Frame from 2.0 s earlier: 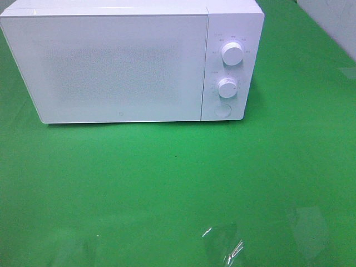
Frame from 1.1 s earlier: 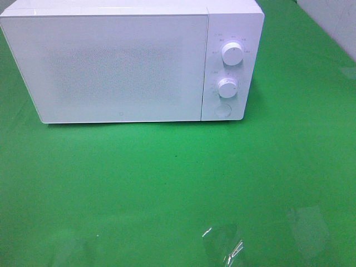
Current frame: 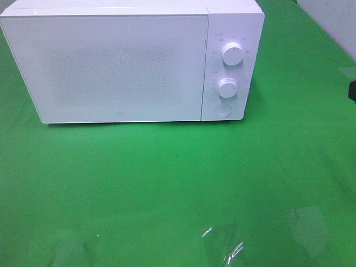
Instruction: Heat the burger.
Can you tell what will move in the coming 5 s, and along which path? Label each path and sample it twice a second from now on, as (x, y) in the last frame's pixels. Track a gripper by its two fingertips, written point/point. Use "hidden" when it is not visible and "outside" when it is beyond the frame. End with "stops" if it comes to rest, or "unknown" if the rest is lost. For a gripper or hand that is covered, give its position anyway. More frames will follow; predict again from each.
black robot gripper: outside (317, 81)/(341, 73) (274, 88)/(296, 81) (226, 97)/(249, 94) (222, 93)/(251, 92) (219, 89)/(244, 89) (217, 87)/(241, 87) (217, 88)/(239, 88) (219, 85)/(236, 91) (223, 80)/(231, 96) (226, 77)/(230, 99)

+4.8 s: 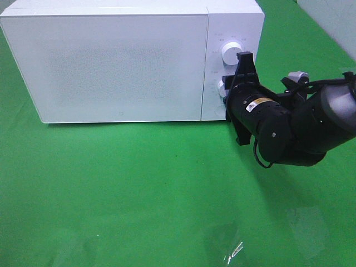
black robot gripper: (226, 78)/(228, 98) (226, 74)/(234, 100) (218, 81)/(221, 108) (217, 93)/(220, 116) (253, 112)/(280, 119) outside outside outside outside outside outside

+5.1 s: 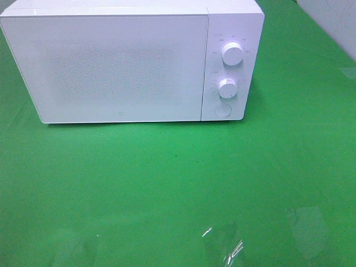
black robot gripper: outside outside outside outside outside outside (291, 107)/(295, 110) (255, 115)/(259, 117) (234, 115)/(237, 117) (221, 113)/(224, 115) (222, 112)/(225, 115)

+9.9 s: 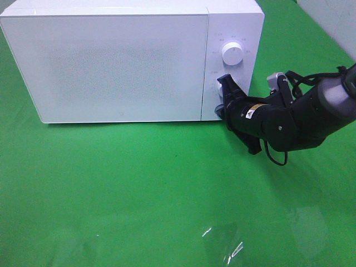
black robot gripper: (219, 111)/(221, 113) (219, 112)/(222, 115) (221, 109)/(224, 112) (217, 111)/(220, 114) (217, 112)/(220, 115) (230, 99)/(233, 102) (229, 108)/(232, 112) (225, 108)/(228, 112) (220, 110)/(223, 113) (215, 113)/(219, 116) (217, 113)/(220, 115)

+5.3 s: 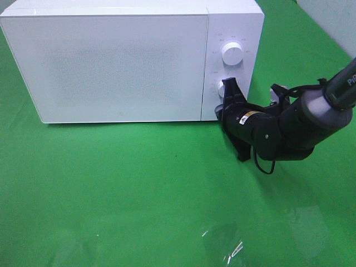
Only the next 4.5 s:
black robot gripper: (219, 112)/(221, 115) (218, 111)/(220, 114) (217, 110)/(220, 113) (217, 110)/(219, 113) (216, 110)/(219, 112) (217, 112)/(219, 114) (219, 117)/(222, 120) (220, 122)/(224, 125) (221, 113)/(224, 115) (222, 113)/(225, 116)

